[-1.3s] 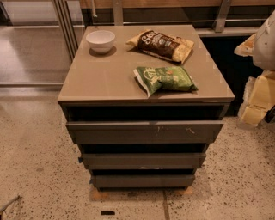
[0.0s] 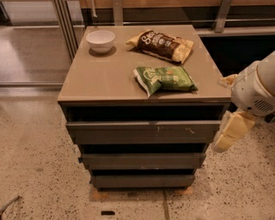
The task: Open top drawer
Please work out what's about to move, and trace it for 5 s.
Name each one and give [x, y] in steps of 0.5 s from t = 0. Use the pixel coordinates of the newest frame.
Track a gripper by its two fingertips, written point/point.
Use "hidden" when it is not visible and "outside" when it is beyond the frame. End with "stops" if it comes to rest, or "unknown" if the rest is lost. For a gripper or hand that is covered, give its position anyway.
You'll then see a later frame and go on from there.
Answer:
robot gripper: [220, 82]/[216, 150] [201, 100]/[198, 161] [186, 117]/[184, 173] [184, 119]/[183, 175] [182, 121]/[182, 177] [180, 120]/[181, 176] [177, 116]/[179, 168] [175, 113]/[177, 164] [172, 113]/[174, 161] [169, 114]/[171, 160] [169, 114]/[171, 162]

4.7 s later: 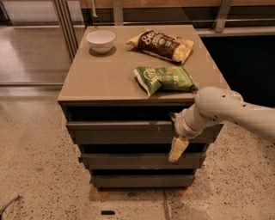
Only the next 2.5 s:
grey drawer: [145, 125] [145, 126] [145, 129] [145, 132] [145, 136] [146, 146]
robot gripper: [169, 114]/[171, 161] [169, 115]/[171, 163] [168, 119]/[173, 167] [168, 125]/[176, 174] [168, 131]/[180, 183] [173, 143]/[190, 194]

